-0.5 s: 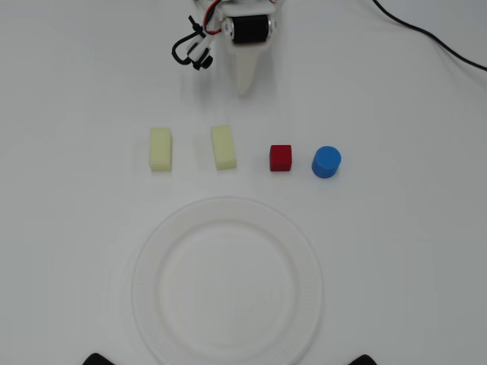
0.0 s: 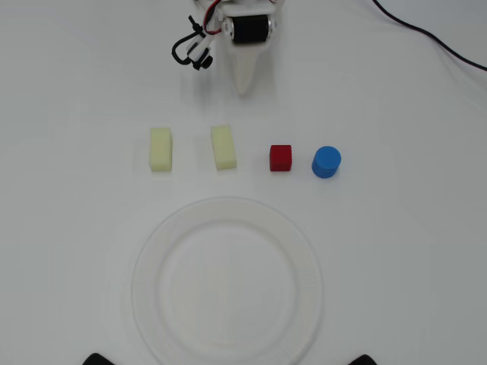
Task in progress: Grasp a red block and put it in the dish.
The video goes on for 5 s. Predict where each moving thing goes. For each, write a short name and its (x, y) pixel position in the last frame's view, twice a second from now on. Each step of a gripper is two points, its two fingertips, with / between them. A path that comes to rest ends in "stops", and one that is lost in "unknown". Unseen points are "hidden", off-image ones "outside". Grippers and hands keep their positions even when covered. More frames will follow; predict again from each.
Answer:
red block: (281, 158) (281, 158) (281, 158) (281, 158) (281, 158) (281, 158) (278, 155) (268, 162) (236, 213) (228, 245) (228, 260)
white robot gripper: (243, 95)/(240, 93) (247, 89)/(244, 87) (250, 84)/(248, 81) (262, 106)/(255, 97) (280, 148)/(264, 127) (297, 190)/(272, 157) (282, 171)/(270, 157) (269, 179)/(260, 166) (238, 231)/(228, 218) (229, 263)/(221, 250) (234, 228)/(222, 213)

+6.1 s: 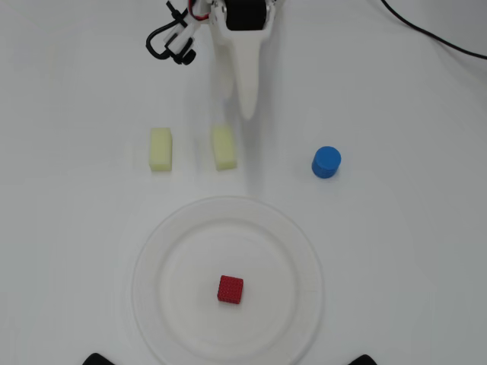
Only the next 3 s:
white robot gripper: (247, 118)/(228, 97) (243, 119)/(226, 102) (237, 114)/(228, 96) (232, 105)/(229, 94) (231, 95)/(228, 94) stops

